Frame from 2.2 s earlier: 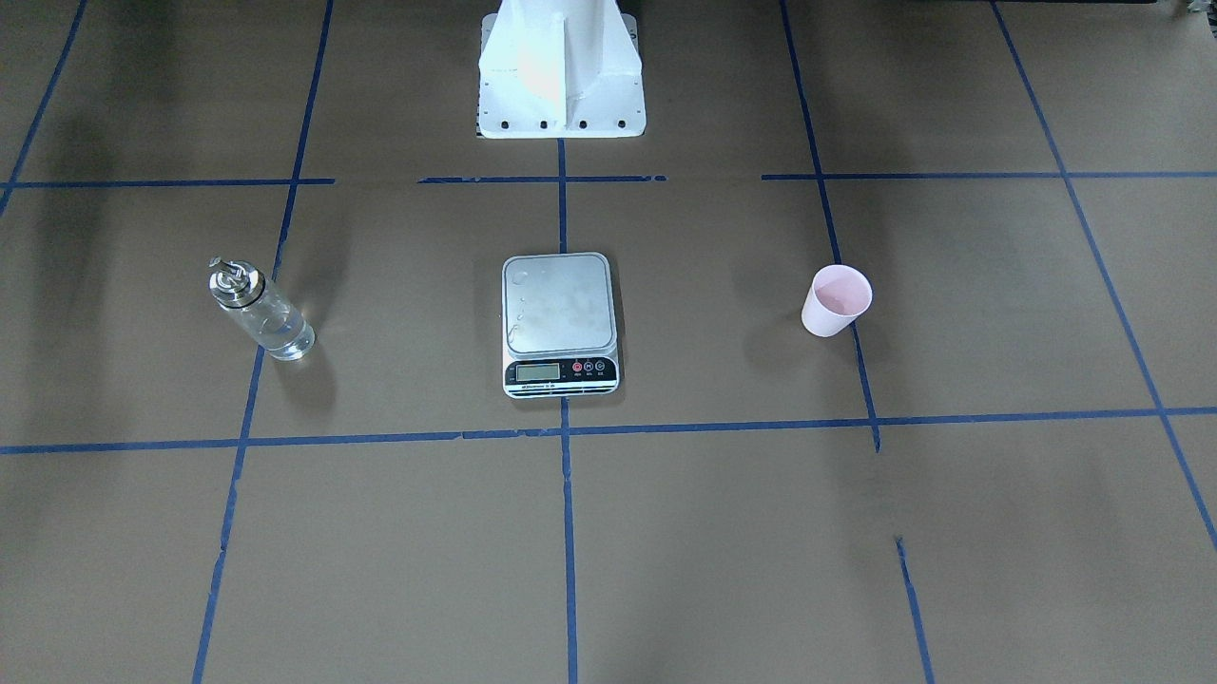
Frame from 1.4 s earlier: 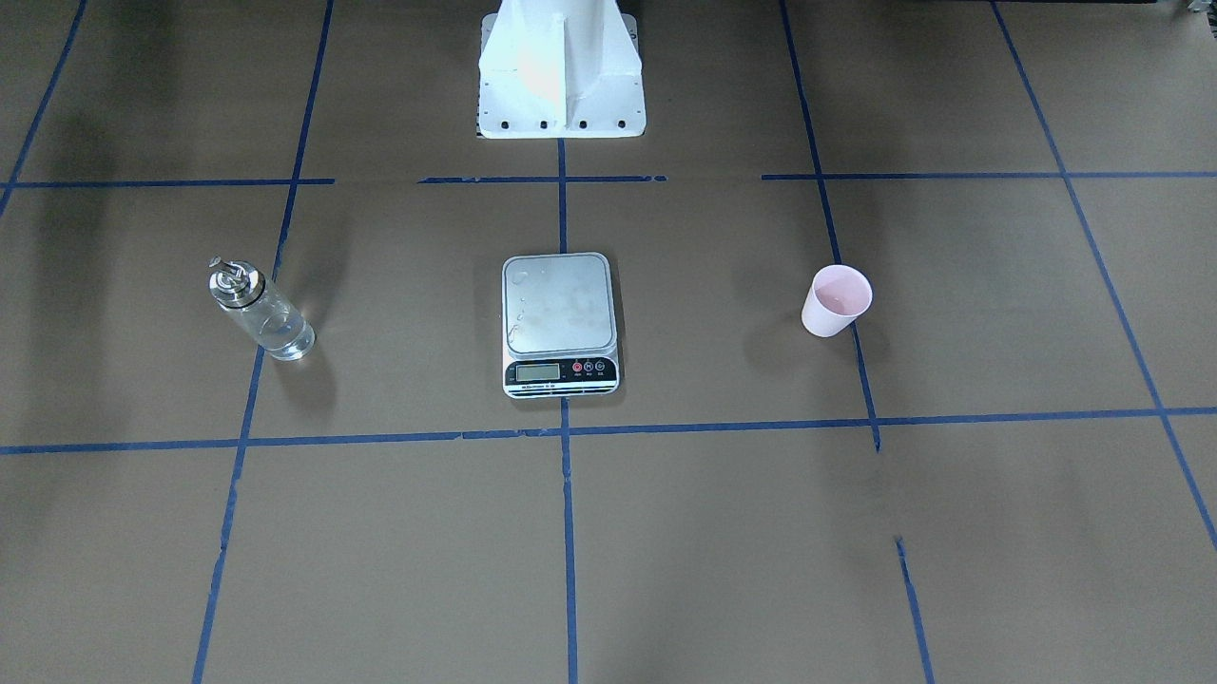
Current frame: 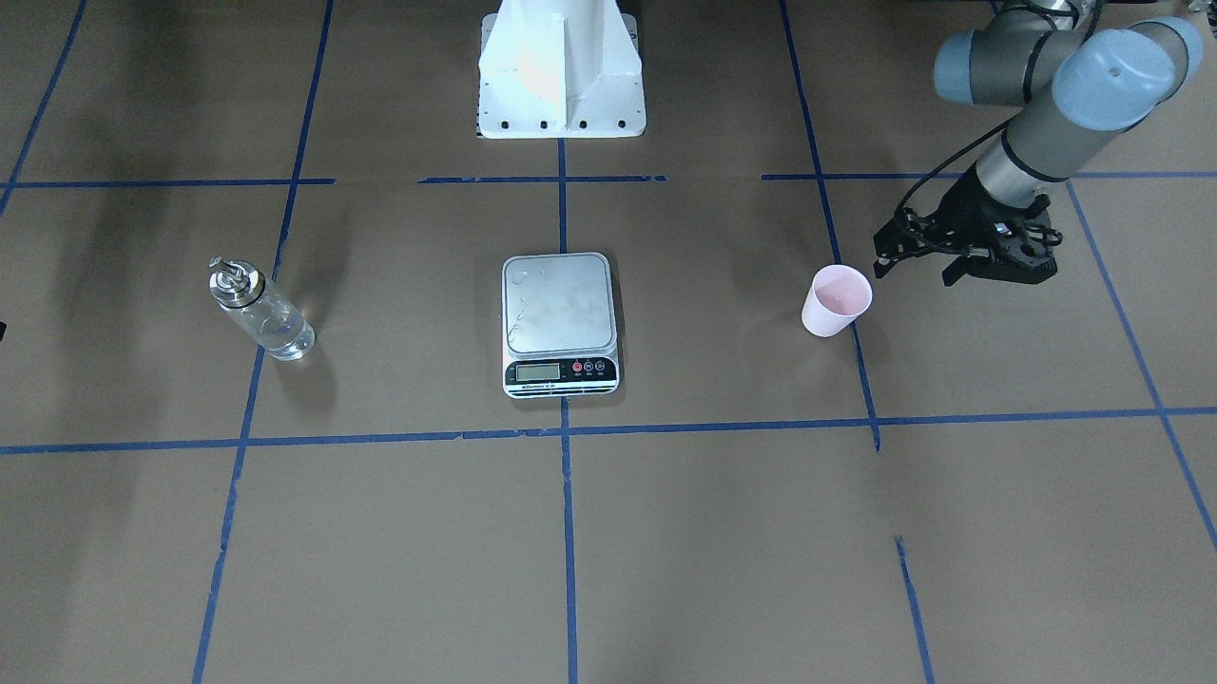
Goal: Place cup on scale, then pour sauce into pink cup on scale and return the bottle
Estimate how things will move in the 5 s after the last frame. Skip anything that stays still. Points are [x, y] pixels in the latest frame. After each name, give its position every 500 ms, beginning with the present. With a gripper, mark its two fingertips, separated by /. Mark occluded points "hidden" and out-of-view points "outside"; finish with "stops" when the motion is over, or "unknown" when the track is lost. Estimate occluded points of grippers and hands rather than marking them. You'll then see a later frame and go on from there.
pink cup: [835, 302] [835, 302] [835, 302] [765, 289] [622, 263] [550, 271] stops
robot's left gripper: [944, 281]/[881, 273] [904, 282]/[841, 274] [885, 299]/[833, 293] [834, 293]/[831, 292] [661, 253]/[659, 253] [568, 264]/[566, 264] [578, 272]/[576, 272] [593, 267]/[568, 268] [634, 212]/[560, 205] [701, 209]/[626, 202] [731, 227]/[654, 222]
robot's right gripper: [4, 334]/outside [3, 332]/outside [2, 332]/outside [2, 332]/outside [3, 331]/outside [5, 329]/outside [5, 329]/outside [6, 329]/outside [20, 323]/outside [134, 246]/[63, 266] [285, 231]/[217, 246]

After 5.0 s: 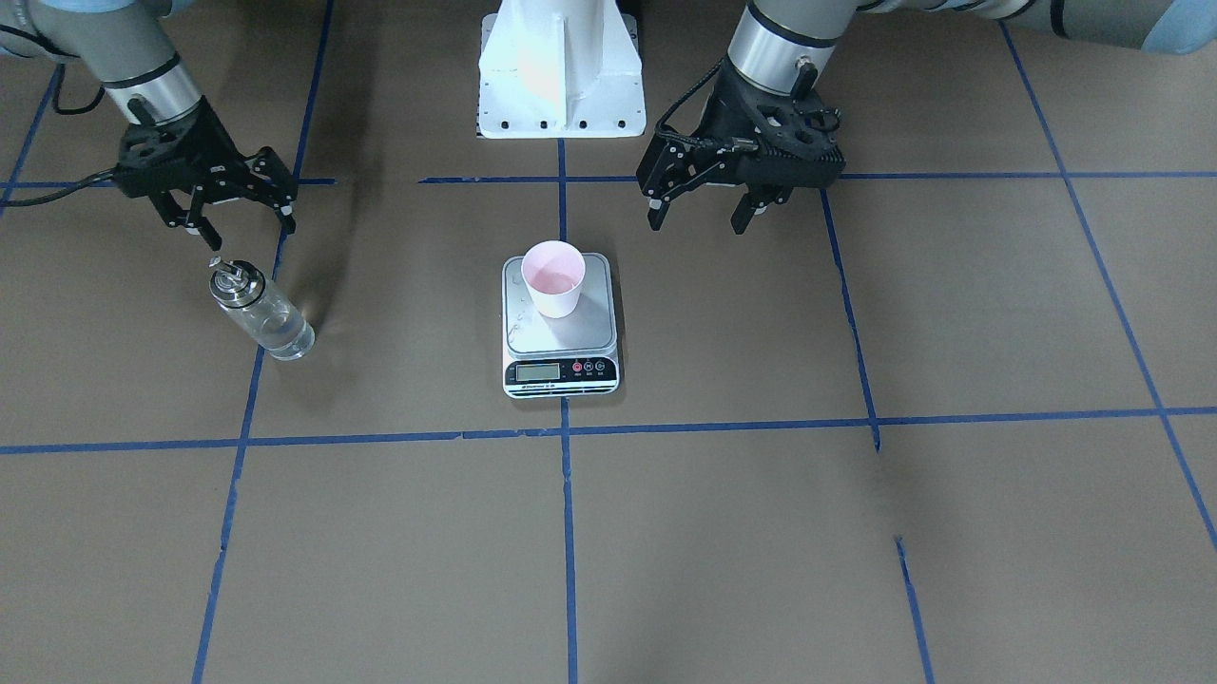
clear glass bottle with metal spout: [262, 310] [262, 310] [262, 310] [262, 310] [262, 310] [262, 310] [262, 310] [262, 310] [262, 310] [265, 309] [312, 297]
robot's left gripper: [731, 228]/[655, 223] [756, 249]/[680, 247] [906, 294]/[823, 280] [1106, 327]/[1011, 307] [1215, 354]/[1116, 327] outside/[1137, 332] stops
robot's right gripper: [289, 231]/[221, 246] [313, 251]/[245, 254] [315, 270]/[245, 271] [317, 283]/[248, 282] [310, 293]/[243, 290] [308, 300]/[241, 296] [307, 311]/[240, 306] [297, 321]/[227, 315] [301, 328]/[232, 321] [302, 331]/[239, 325] [326, 324]/[276, 322]

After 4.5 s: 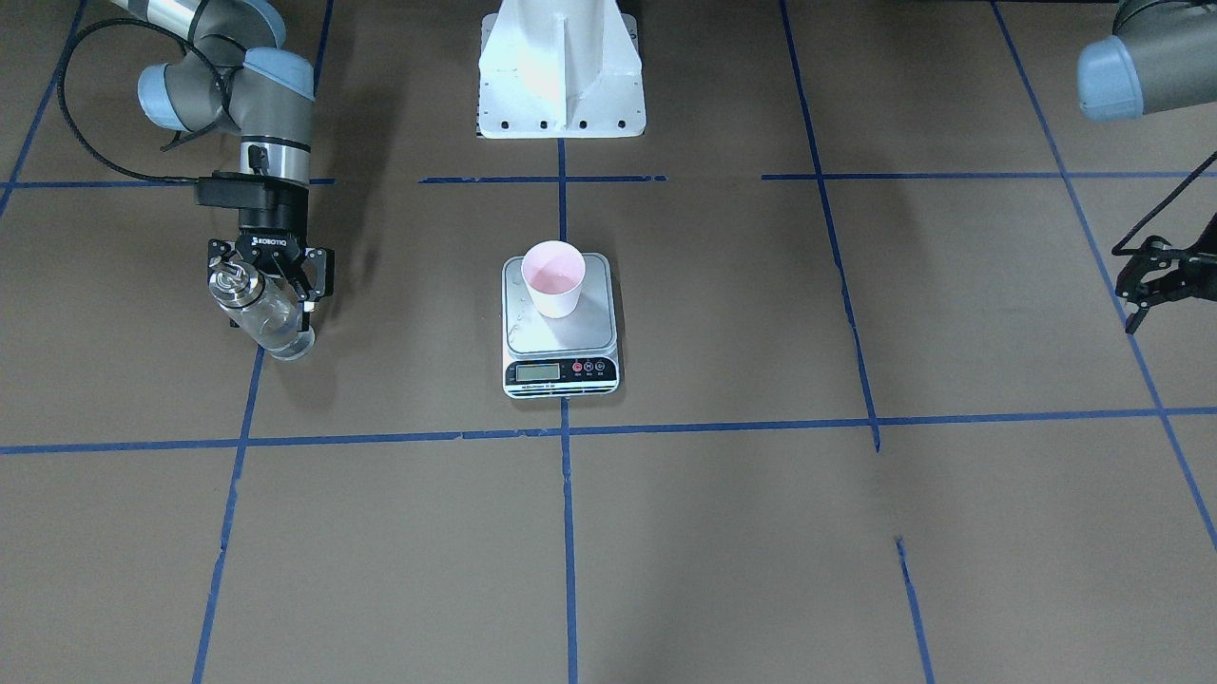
clear glass bottle with metal spout: [262, 310] [309, 297] [355, 285] [398, 274] [426, 269] stops
robot's right gripper: [302, 330]/[238, 325] [323, 326]/[274, 324] [363, 309]/[308, 308] [424, 306]/[370, 302] [446, 299]/[396, 295] [435, 298]/[392, 293] [421, 297]/[389, 291] [431, 302]/[411, 296] [419, 304]/[413, 295] stops

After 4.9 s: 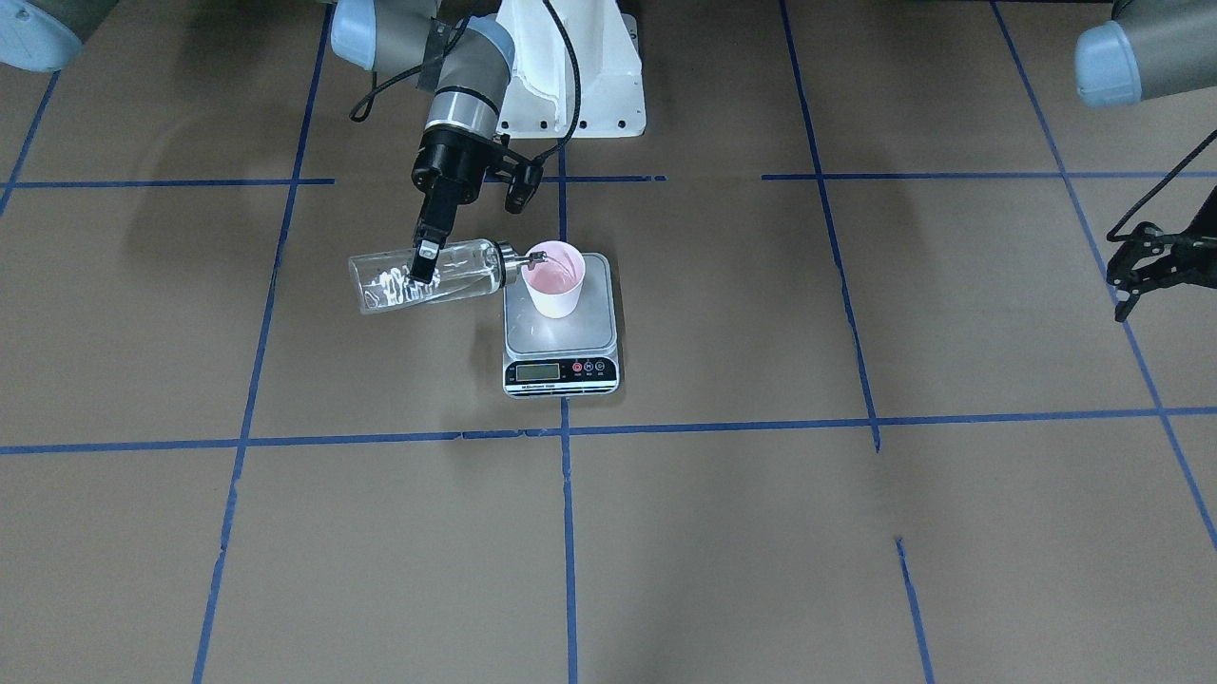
clear glass bottle with metal spout: [435, 276] [429, 272] [423, 268] [417, 264] [416, 265] [415, 266] [371, 270] [309, 275] [258, 281] [256, 287] [254, 294]
robot's left gripper: outside/[1124, 318] outside/[1124, 318] outside/[1123, 319] outside/[1123, 318] outside/[1123, 318] outside/[1123, 318] outside/[1123, 318] outside/[1120, 314] [1215, 326]/[1116, 302] stops
robot's right gripper: [411, 302]/[417, 289] [407, 300]/[419, 286] [407, 298]/[420, 284] [398, 294]/[397, 277] [394, 299]/[374, 283] [416, 299]/[372, 287] [416, 295]/[360, 292] [330, 299]/[278, 301] [294, 309]/[245, 309] [289, 319]/[240, 317] [288, 321]/[239, 320]

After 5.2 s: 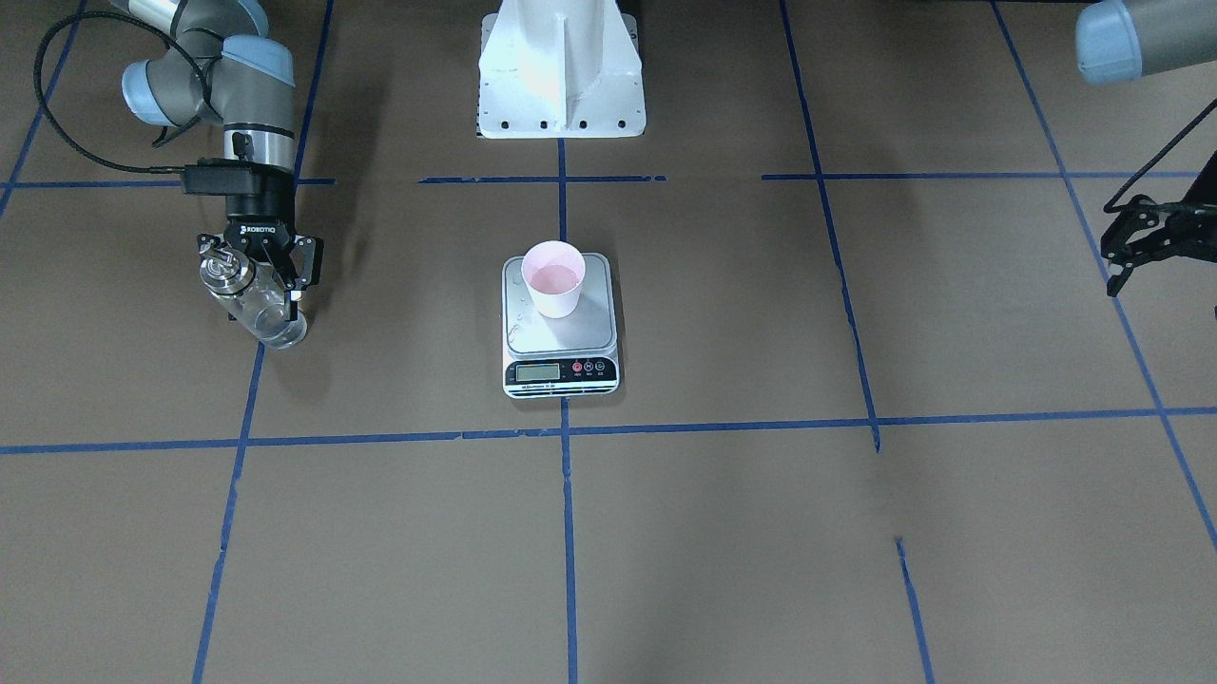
robot's left gripper: [1215, 317]/[1115, 293] [1215, 318]/[1114, 294] [1214, 318]/[1113, 295] [1214, 319]/[1112, 295] [1213, 319]/[1111, 296] [1213, 319]/[1112, 296] [1213, 317]/[1113, 294] [1209, 324]/[1115, 302] outside outside outside
robot's right gripper: [288, 321]/[239, 320] [295, 316]/[227, 314] [304, 297]/[236, 297] [297, 264]/[230, 267] [233, 241]/[168, 248] [193, 260]/[126, 266] [143, 341]/[68, 348] [61, 440]/outside outside outside outside

